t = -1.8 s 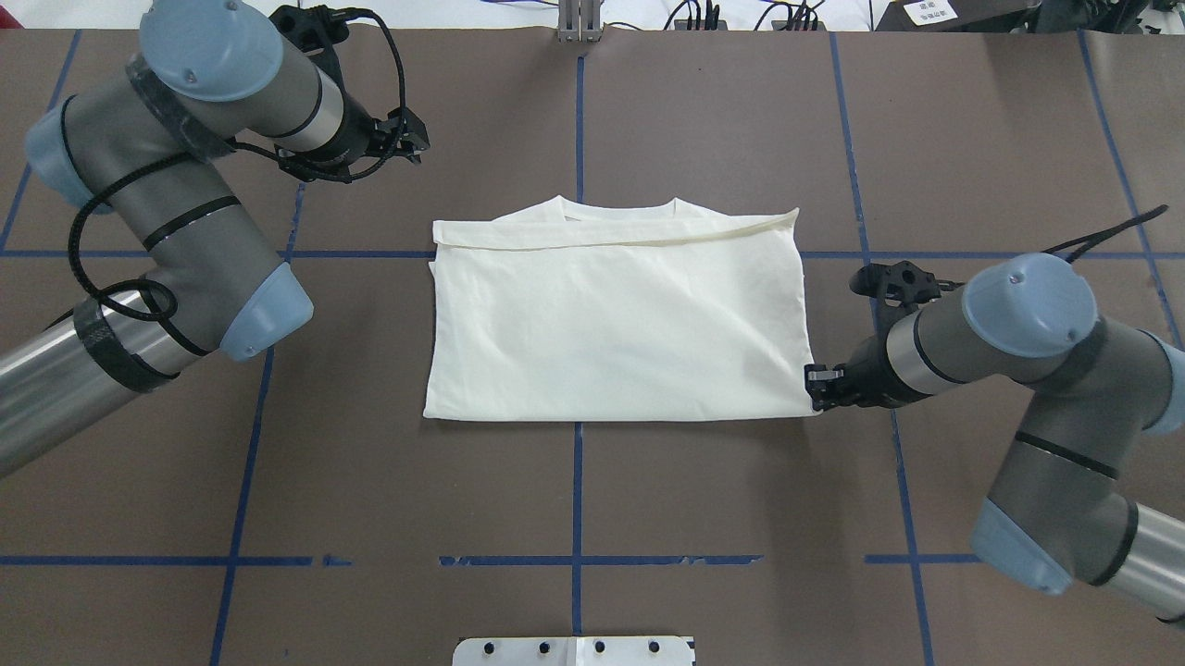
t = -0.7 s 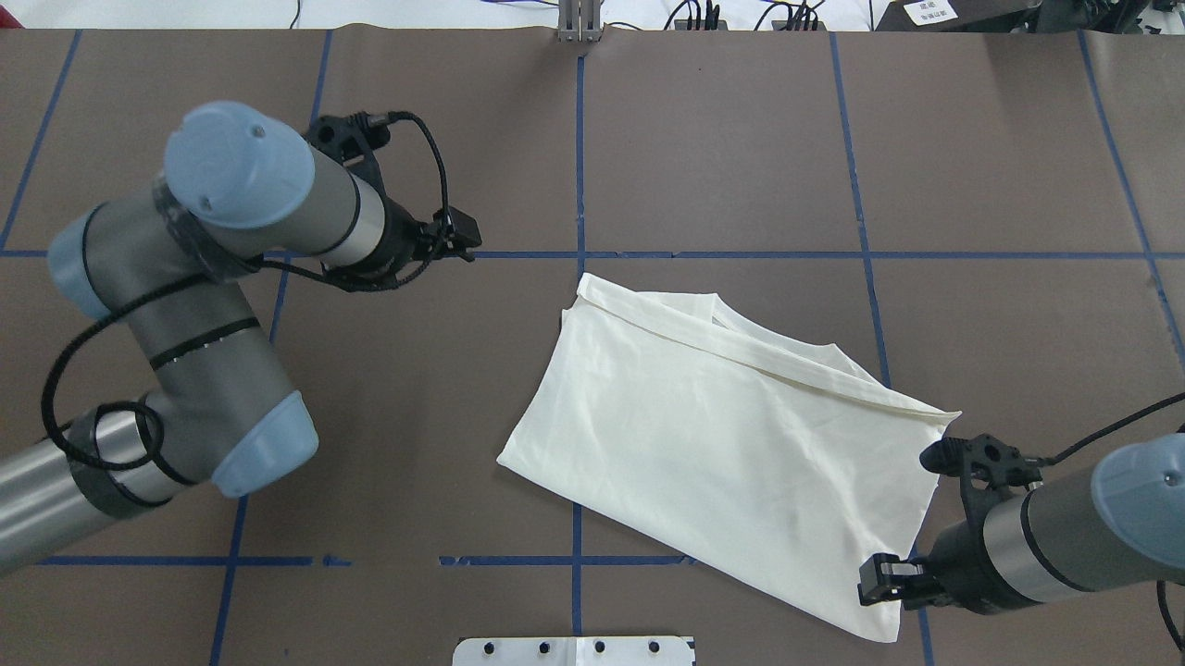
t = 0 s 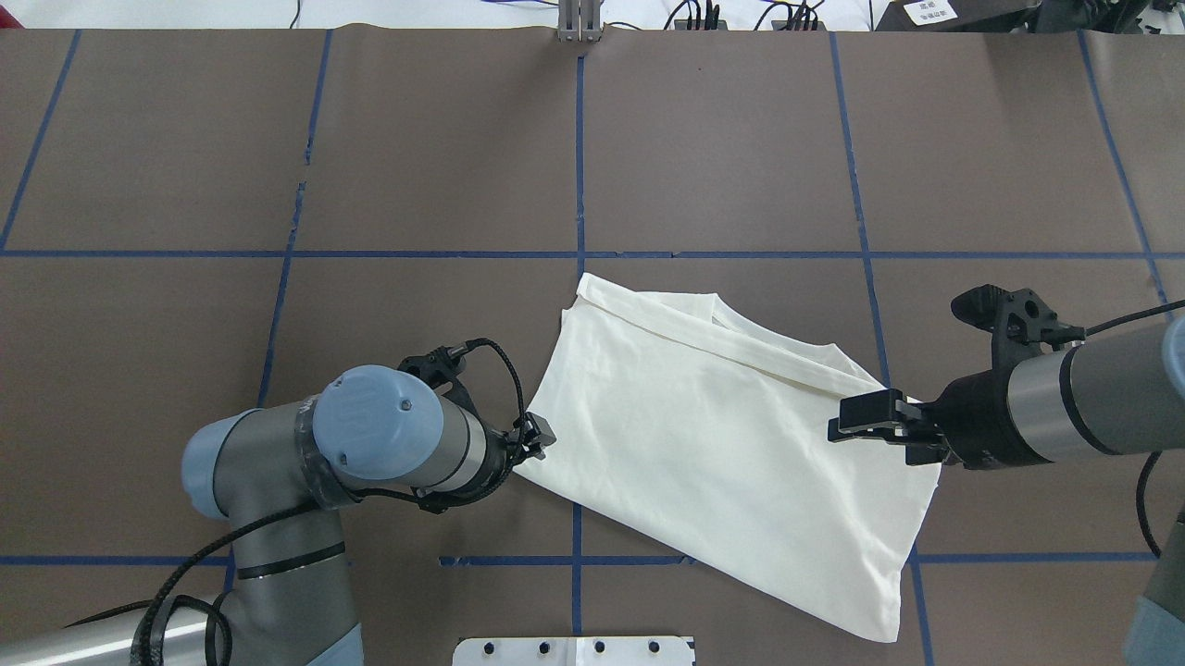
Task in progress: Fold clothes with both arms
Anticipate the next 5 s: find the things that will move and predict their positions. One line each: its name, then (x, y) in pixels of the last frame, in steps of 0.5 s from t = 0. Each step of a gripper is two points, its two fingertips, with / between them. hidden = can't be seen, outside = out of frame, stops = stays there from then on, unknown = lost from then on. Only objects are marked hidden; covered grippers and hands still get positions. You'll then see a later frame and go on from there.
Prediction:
white T-shirt: (728, 450) (728, 450) (728, 450) (717, 444) (671, 419) (621, 384) (600, 351) (581, 322) stops
robot's left gripper: (475, 487)/(538, 449) (482, 487)/(536, 454) (498, 478)/(537, 454) (512, 440)/(513, 439) (466, 337)/(467, 337) (467, 228)/(468, 228) (491, 171)/(491, 170) (494, 156)/(496, 155) (446, 133)/(487, 120) (395, 165)/(459, 146) (365, 185)/(434, 167)
robot's right gripper: (831, 434)/(902, 455) (829, 409)/(899, 432) (829, 407)/(900, 431) (831, 407)/(901, 430) (833, 406)/(904, 430) (835, 402)/(905, 426) (837, 398)/(906, 422) (833, 393)/(902, 418) (806, 379)/(874, 403) (754, 388)/(825, 407) (655, 428)/(730, 437)

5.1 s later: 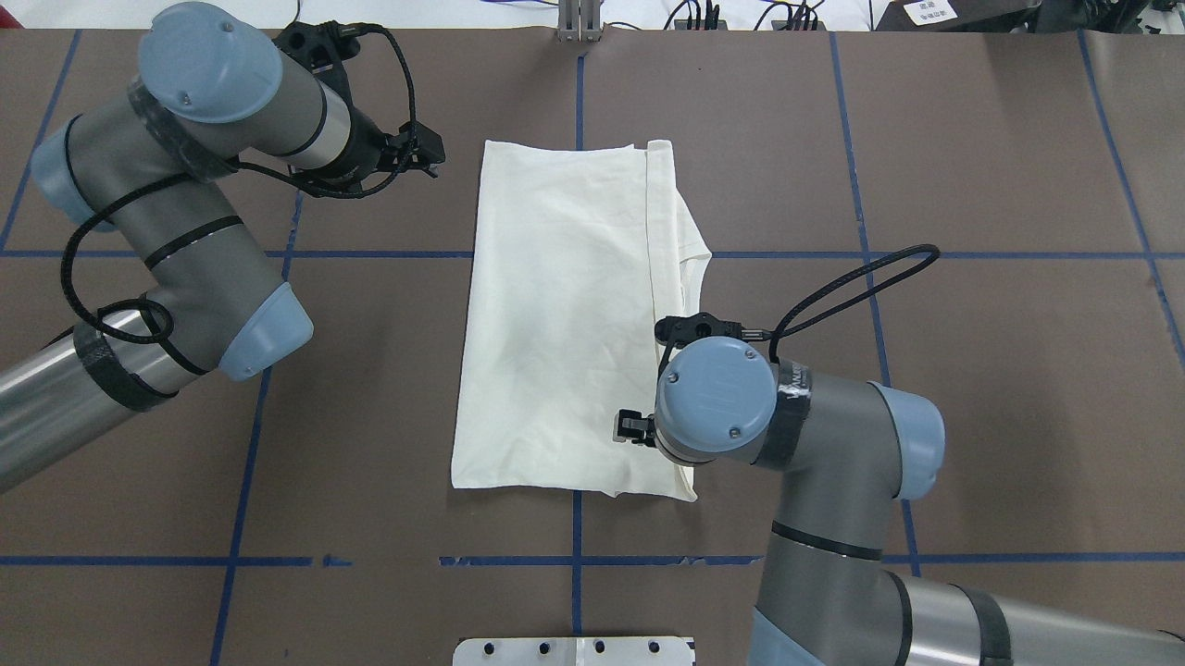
robot's left gripper: (364, 188)/(433, 170) (368, 198)/(436, 180) (371, 204)/(439, 186) (375, 206)/(443, 189) (383, 214)/(451, 197) (387, 216)/(456, 199) (408, 272)/(474, 248) (440, 413)/(500, 375) (440, 481)/(497, 440) (438, 493)/(489, 456) (448, 506)/(496, 471)
robot's right gripper: (646, 436)/(719, 444) (655, 457)/(726, 456) (670, 466)/(741, 461) (678, 462)/(749, 457) (699, 450)/(770, 444) (730, 429)/(802, 424) (700, 392)/(776, 390) (665, 383)/(743, 384) stops

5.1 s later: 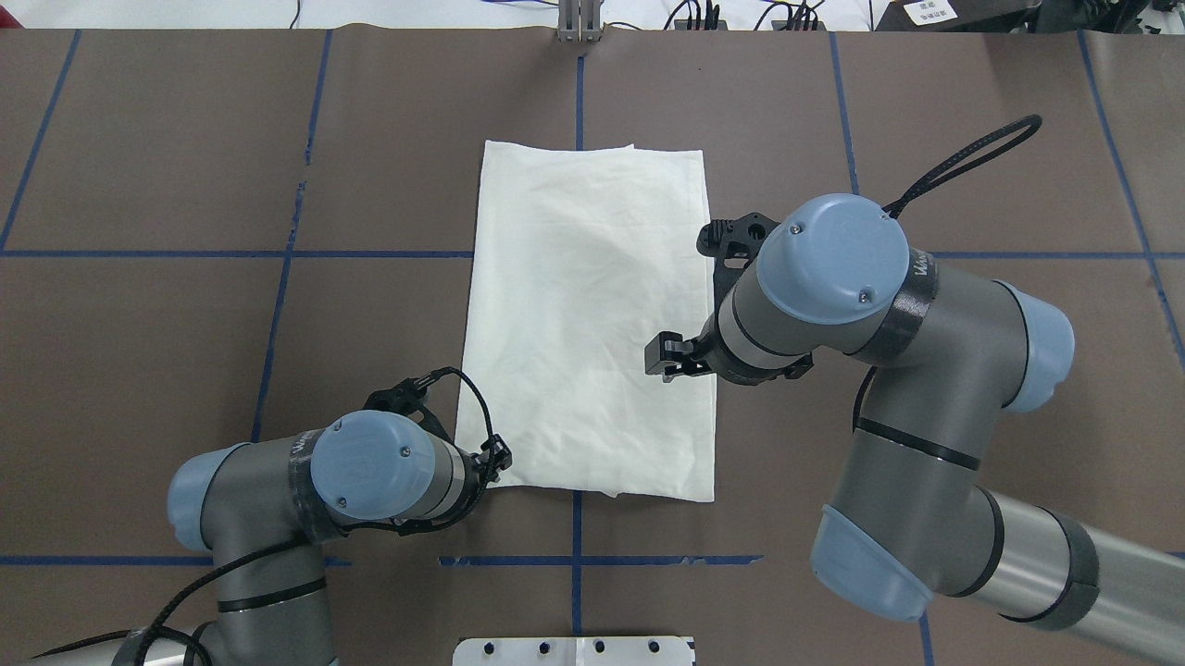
robot's left gripper: (451, 504)/(495, 472) (448, 482)/(483, 455) (448, 479)/(483, 452) (453, 481)/(484, 457) (469, 478)/(471, 477) (468, 489)/(469, 489) (473, 494)/(474, 493) (476, 497)/(478, 497) stops
robot's right gripper: (669, 374)/(748, 376) (670, 373)/(748, 375) (670, 372)/(749, 375) (673, 372)/(752, 375) (674, 371)/(753, 374) (674, 372)/(753, 375) (657, 400)/(736, 413) (629, 451)/(700, 479) (638, 459)/(704, 491) (647, 475)/(712, 507) (654, 483)/(719, 514)

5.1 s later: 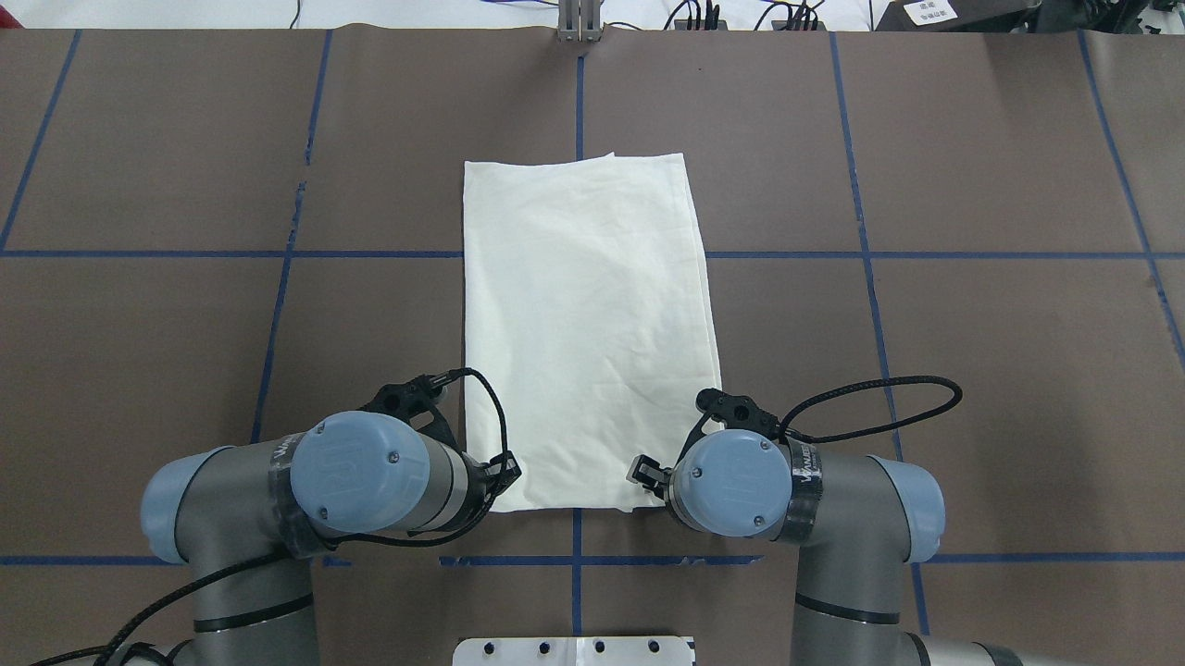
white T-shirt: (587, 337) (587, 337) (587, 337) (587, 337) (582, 353) (577, 370) (572, 387) (569, 360) (566, 330) (562, 309) (556, 300)
robot's left gripper: (484, 497)/(485, 496) (484, 495)/(485, 494) (485, 495)/(486, 495) (485, 496)/(486, 495) (487, 511)/(489, 510) (468, 572)/(470, 571) (472, 545)/(473, 544) (473, 404)/(475, 403) (477, 291)/(478, 290) (456, 221)/(457, 221) (421, 193)/(463, 172)
robot's right gripper: (654, 483)/(719, 514) (661, 488)/(704, 509) (674, 484)/(694, 494) (681, 477)/(683, 479) (675, 487)/(677, 488) (676, 542)/(679, 543) (659, 486)/(661, 487) (653, 371)/(656, 373) (627, 278)/(629, 280) (629, 225)/(652, 240) (634, 182)/(690, 214)

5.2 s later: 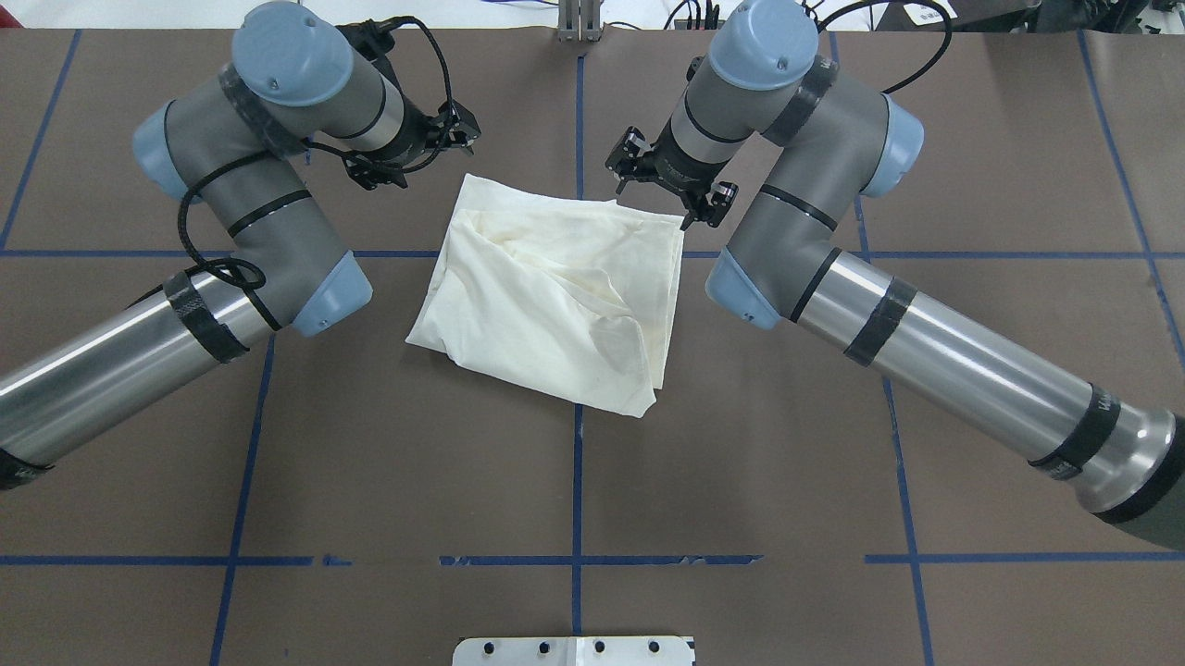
robot's left gripper: (406, 178)/(467, 150) (396, 154)/(459, 125) (393, 151)/(456, 122) (393, 151)/(457, 121) (394, 150)/(458, 121) (394, 150)/(458, 121) (389, 153)/(452, 124) (315, 159)/(379, 140) (68, 117)/(142, 123) outside outside
robot's right gripper: (623, 193)/(682, 225) (590, 281)/(652, 305) (589, 315)/(637, 331) (611, 319)/(618, 321) (625, 288)/(627, 289) (656, 252)/(658, 253) (662, 222)/(693, 233) (747, 155)/(811, 175) (955, 148)/(1023, 145) outside outside

